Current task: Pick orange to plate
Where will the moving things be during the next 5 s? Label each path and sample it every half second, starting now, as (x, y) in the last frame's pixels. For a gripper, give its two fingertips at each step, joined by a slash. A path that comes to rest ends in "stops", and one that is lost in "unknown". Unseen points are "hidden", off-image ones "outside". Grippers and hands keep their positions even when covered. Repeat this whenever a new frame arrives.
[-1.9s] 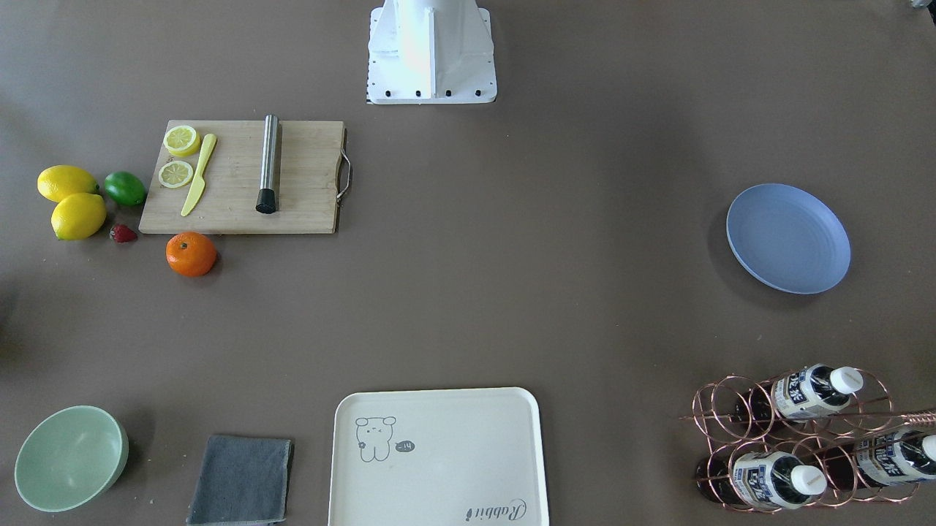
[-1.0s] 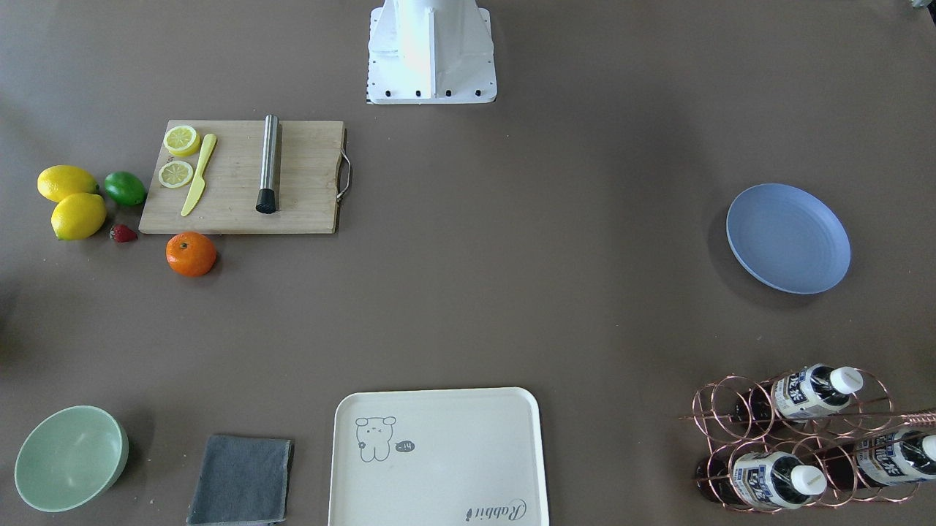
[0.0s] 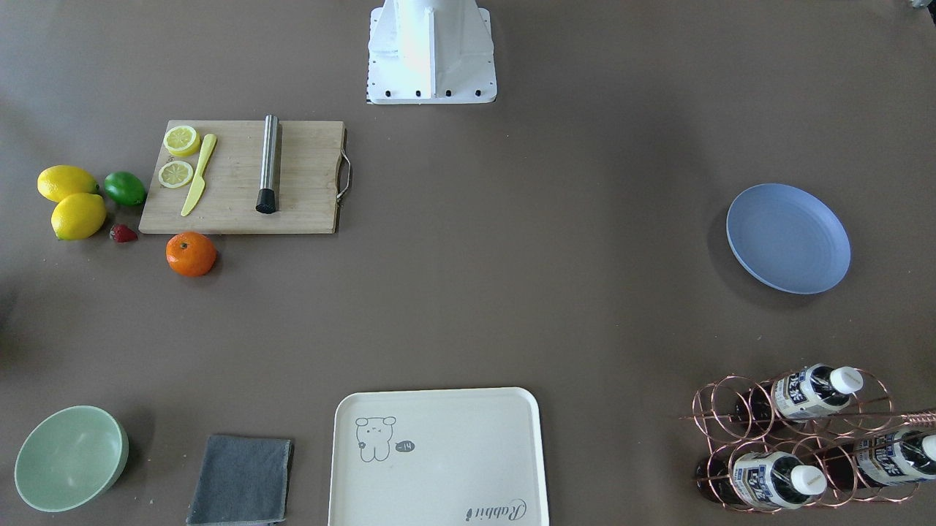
blue plate: (788, 238) (788, 238) (788, 238) (788, 238) (788, 238) (788, 238) (788, 238) (788, 238) (776, 247) (712, 263) (572, 259)
robot's left gripper: outside outside outside outside/(920, 213) (930, 244)/(879, 236) (890, 247)/(844, 240) (873, 251)/(839, 246) (867, 252)/(837, 248) (848, 253)/(845, 253) (794, 257)/(791, 257) (632, 250)/(630, 250)
robot's right gripper: outside outside outside outside outside outside outside outside outside outside (17, 253)/outside

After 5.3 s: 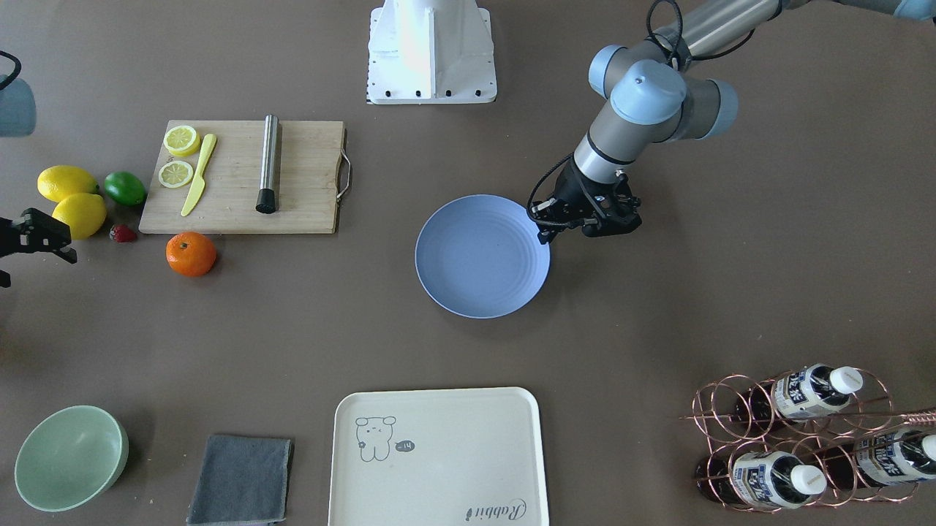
blue plate: (483, 256) (458, 257) (434, 259) (417, 260) stops
orange: (190, 254) (190, 254) (190, 254) (198, 252) (226, 243) (254, 234) (315, 234) (384, 236) (410, 238) stops
robot's left gripper: (548, 239)/(546, 239) (493, 236)/(491, 236) (483, 242)/(475, 243) (501, 235)/(459, 241) (503, 236)/(459, 242) (571, 248)/(525, 251) (685, 256)/(638, 254) (724, 257)/(676, 255) (726, 257)/(679, 256) (729, 257)/(681, 257) (820, 259)/(770, 257)
robot's right gripper: (72, 259)/(11, 282) (152, 257)/(97, 274) (207, 256)/(154, 271) (218, 255)/(166, 268) (219, 254)/(176, 266) (264, 235)/(220, 249) (392, 224)/(349, 233) (433, 239)/(392, 247) (435, 244)/(394, 251) (441, 239)/(391, 248) (371, 232)/(315, 241)

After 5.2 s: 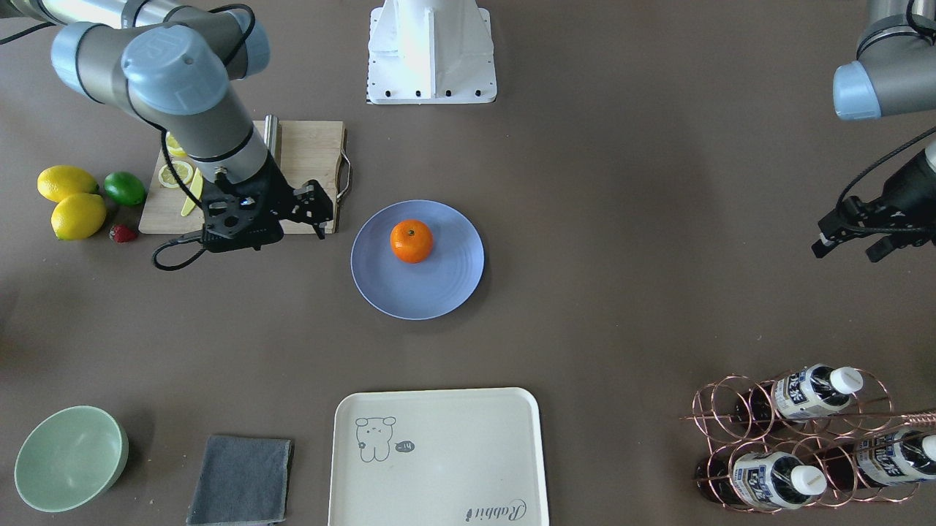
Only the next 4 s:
robot's left gripper: (873, 255)/(820, 251) outside outside outside outside outside outside stops
robot's right gripper: (321, 235)/(263, 246) (117, 243)/(52, 262) outside outside stops

